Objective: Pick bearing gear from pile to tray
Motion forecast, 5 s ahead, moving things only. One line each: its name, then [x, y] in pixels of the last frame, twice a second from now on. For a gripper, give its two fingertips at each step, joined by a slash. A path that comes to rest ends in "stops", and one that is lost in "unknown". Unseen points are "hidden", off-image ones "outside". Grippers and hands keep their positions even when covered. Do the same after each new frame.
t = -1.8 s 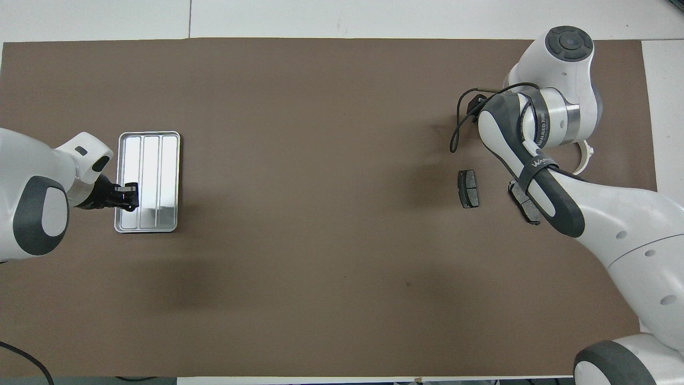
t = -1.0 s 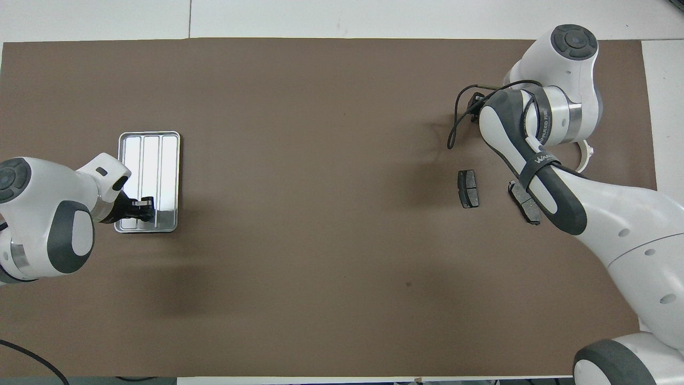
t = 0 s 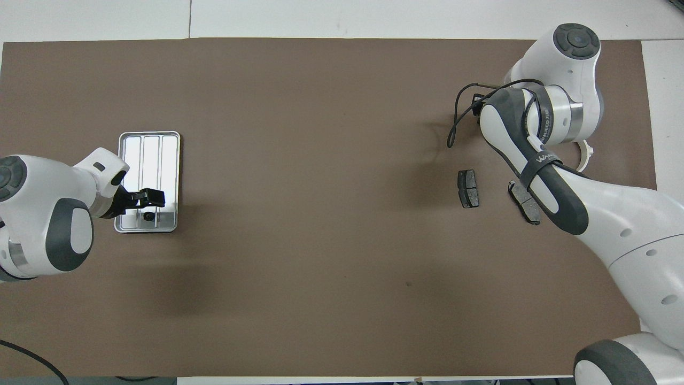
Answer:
larger black bearing gear: hidden hidden [474, 135] hidden hidden hidden hidden hidden [327, 196] [327, 196] hidden
robot's left gripper: [158, 201]/[123, 208] [157, 177]/[116, 187] [201, 172]/[160, 186] [210, 173]/[169, 188] [229, 171]/[190, 188] [259, 174]/[222, 193] [225, 165]/[188, 184] [230, 164]/[193, 183] [274, 168]/[240, 188] [329, 181]/[304, 198] [329, 187]/[313, 197]
robot's right gripper: [493, 123]/[481, 120] [514, 121]/[499, 119] [501, 134]/[481, 129] [389, 180]/[373, 169] [342, 201]/[330, 191] [333, 202]/[323, 193] [331, 200]/[321, 191] [349, 199]/[324, 175] [411, 165]/[375, 137] [531, 127]/[478, 119] [617, 110]/[560, 118]

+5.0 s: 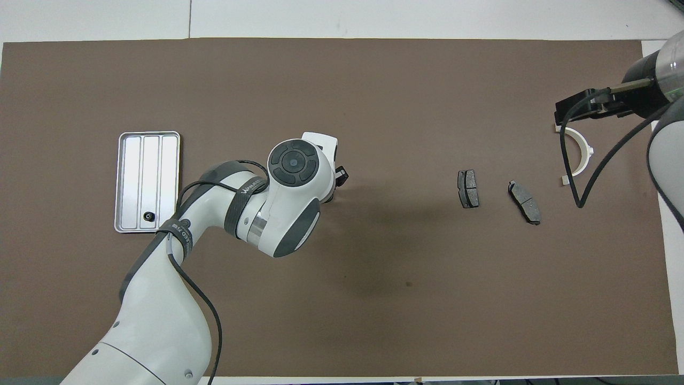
larger black bearing gear: hidden hidden hidden hidden hidden hidden hidden [170, 165] [142, 172] [149, 176] [149, 176]
robot's left gripper: [329, 187]/[313, 197] [331, 189]/[316, 199] [333, 186]/[313, 199] [331, 187]/[314, 197] [332, 185]/[315, 196] [330, 187]/[319, 194] [297, 178]/[286, 186] [169, 160]/[155, 165] [146, 167]/[132, 171] [152, 172]/[139, 175] [147, 161]/[108, 172]
robot's right gripper: [617, 110]/[560, 118] [621, 113]/[562, 122] [635, 115]/[575, 126] [664, 131]/[603, 141] outside/[621, 176] [682, 171]/[619, 179] stops

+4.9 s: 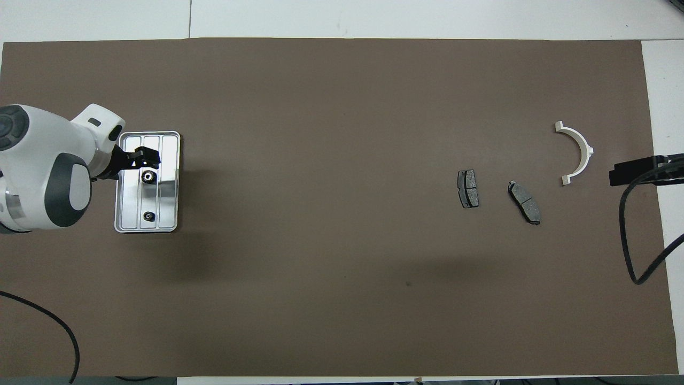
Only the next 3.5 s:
robot's left gripper: [152, 164]/[116, 174] [90, 155]/[42, 170] [36, 173]/outside [44, 175]/outside [45, 181]/outside [42, 179]/outside [42, 171]/outside [58, 171]/outside

